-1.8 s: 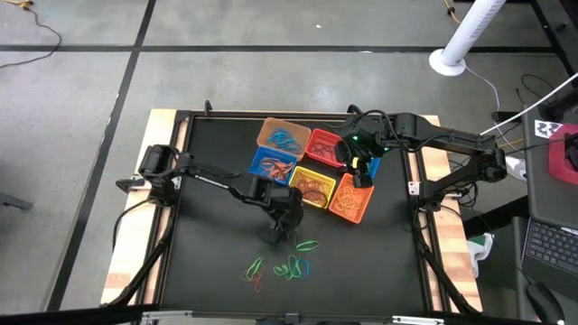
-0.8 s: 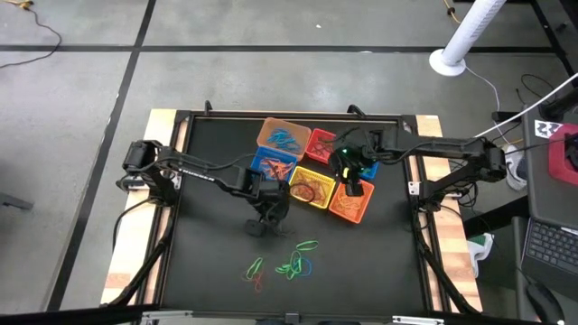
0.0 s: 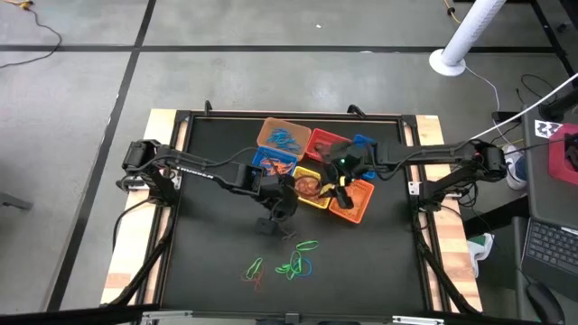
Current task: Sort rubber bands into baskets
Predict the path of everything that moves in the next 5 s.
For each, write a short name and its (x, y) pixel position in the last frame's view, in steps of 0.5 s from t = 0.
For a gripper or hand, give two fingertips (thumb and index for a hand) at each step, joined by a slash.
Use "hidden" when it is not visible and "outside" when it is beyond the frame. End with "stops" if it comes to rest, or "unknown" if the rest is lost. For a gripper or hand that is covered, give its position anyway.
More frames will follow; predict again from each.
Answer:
thin grey rubber band: (289, 234) (303, 232) (306, 231) (307, 231) (308, 230) (309, 229) (311, 227) hidden (329, 149) stops
thin grey rubber band: (289, 235) (307, 233) (309, 233) (310, 233) (310, 233) stops
robot's left gripper: (292, 215)/(292, 216) (299, 215)/(299, 215) (300, 215)/(300, 215) (293, 215)/(293, 215) (285, 215)/(285, 215) (284, 212)/(282, 216) (282, 214)/(282, 214) (282, 214)/(281, 215) (282, 214)/(282, 214) (282, 213)/(280, 219) (279, 221)/(276, 226)
robot's right gripper: (318, 198)/(316, 190) (309, 216)/(306, 207) (305, 216)/(302, 208) (307, 212)/(306, 212) (313, 210)/(313, 209) (314, 210)/(314, 209) (310, 195)/(310, 194) (326, 150)/(326, 150) (334, 131)/(334, 131) (333, 135)/(334, 129) (332, 137)/(335, 127)

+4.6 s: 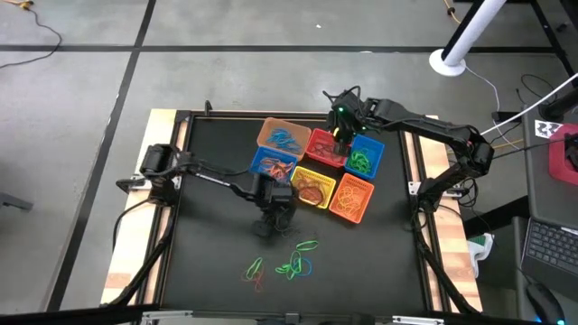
thin grey rubber band: (286, 231) hidden hidden hidden hidden hidden (317, 149) stops
robot's left gripper: (282, 214)/(279, 221) (279, 223)/(275, 228) (277, 228)/(273, 232) (275, 231)/(275, 231) (287, 218)/(287, 218) (312, 184)/(312, 184) (320, 144)/(320, 144) (323, 142)/(323, 145) (316, 146)/(317, 154) (292, 177)/(291, 185) (290, 194)/(288, 201)
robot's right gripper: (332, 136)/(335, 128) (332, 137)/(335, 127) (332, 137)/(335, 128) (332, 138)/(334, 129) (332, 138)/(334, 129) (335, 141)/(338, 132) (335, 144)/(338, 135) (332, 150)/(334, 141) (323, 182)/(322, 172) (322, 218)/(319, 208) (325, 247)/(320, 237)

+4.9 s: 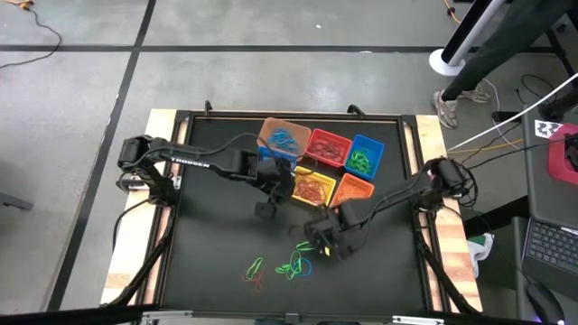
green rubber band: (307, 246) (307, 246) hidden hidden hidden (303, 247) hidden hidden hidden (359, 158) (359, 160)
robot's left gripper: (290, 192)/(288, 200) (290, 195)/(288, 202) (288, 195)/(285, 203) (284, 198)/(281, 205) (274, 211)/(271, 219) (268, 211)/(265, 218) (262, 202)/(259, 210) (266, 201)/(263, 209) (278, 200)/(275, 208) (284, 203)/(281, 211) (295, 217)/(292, 224)
robot's right gripper: (326, 243)/(321, 233) (316, 254)/(311, 244) (315, 258)/(310, 249) (315, 259)/(309, 249) (317, 257)/(313, 248) (313, 246)/(313, 244) (306, 226)/(306, 226) (328, 197)/(328, 197) (353, 168)/(353, 168) (369, 155)/(369, 155) (362, 153)/(362, 147)

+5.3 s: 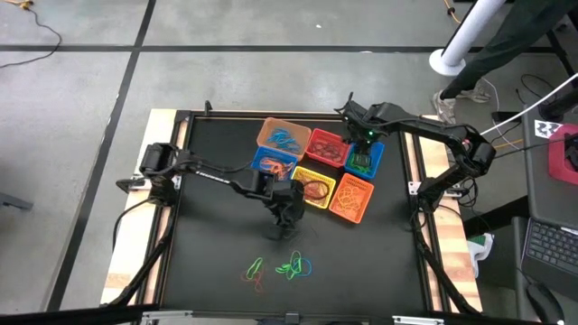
thin grey rubber band: (294, 234) hidden hidden hidden hidden (317, 148) (321, 149) stops
person's hand: outside outside outside outside outside outside (454, 9)/(459, 14) (379, 10)/(384, 15) (296, 17)/(303, 22) (222, 44)/(229, 50) (135, 95)/(143, 102)
robot's left gripper: (297, 222)/(294, 229) (298, 230)/(295, 236) (298, 232)/(297, 235) (302, 220)/(302, 220) (316, 169)/(316, 169) (322, 138)/(322, 138) (327, 138)/(327, 139) (325, 134)/(328, 142) (307, 144)/(308, 151) (283, 160)/(283, 167) (282, 171)/(282, 179)
robot's right gripper: (357, 152)/(357, 145) (355, 154)/(355, 147) (353, 153)/(354, 146) (349, 158)/(350, 152) (342, 177)/(342, 170) (341, 199)/(339, 191) (332, 216)/(329, 208) (322, 218)/(320, 210) (319, 228)/(316, 220) (320, 244)/(315, 237) (319, 242)/(316, 238)

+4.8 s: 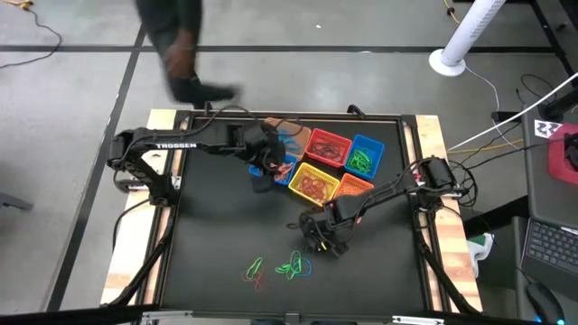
person's hand: (169, 69)/(176, 77) (84, 134)/(92, 141) (27, 192)/(31, 199) outside outside outside (352, 319)/(359, 322) (352, 319)/(359, 322) (352, 320)/(359, 323) outside outside
robot's left gripper: (282, 166)/(282, 174) (276, 183)/(275, 191) (257, 206)/(255, 214) (256, 217)/(254, 225) (256, 221)/(255, 229) (259, 237)/(259, 245) (258, 243)/(259, 250) (259, 252)/(260, 259) (257, 258)/(258, 266) (258, 259)/(258, 259) (276, 221)/(276, 221)
robot's right gripper: (319, 244)/(315, 238) (318, 241)/(317, 240) (316, 215)/(316, 215) (324, 161)/(324, 161) (332, 141)/(332, 141) (326, 138)/(326, 135) (326, 140)/(325, 131) (325, 140)/(324, 131) (325, 140)/(324, 131) (322, 145)/(321, 136) (313, 157)/(311, 151)

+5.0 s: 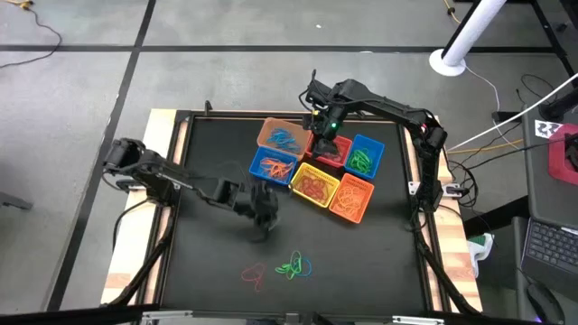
green rubber band: hidden (283, 179) (284, 179) (284, 178) (285, 177) (286, 177) (286, 177) hidden (360, 163) stops
robot's left gripper: (276, 221)/(276, 221) (287, 177)/(287, 177) (289, 168)/(289, 168) (290, 170)/(290, 170) (293, 169)/(293, 169) (292, 169)/(292, 169) (292, 165)/(293, 173) (288, 166)/(289, 176) (288, 168)/(289, 178) (284, 203)/(282, 213) (265, 245)/(262, 255)
robot's right gripper: (313, 157)/(311, 151) (301, 166)/(299, 159) (292, 169)/(293, 160) (291, 176)/(292, 166) (292, 175)/(293, 167) (294, 172)/(294, 171) (309, 171)/(309, 171) (341, 157)/(341, 157) (370, 160)/(370, 160) (361, 157)/(361, 157) (359, 161)/(362, 154)

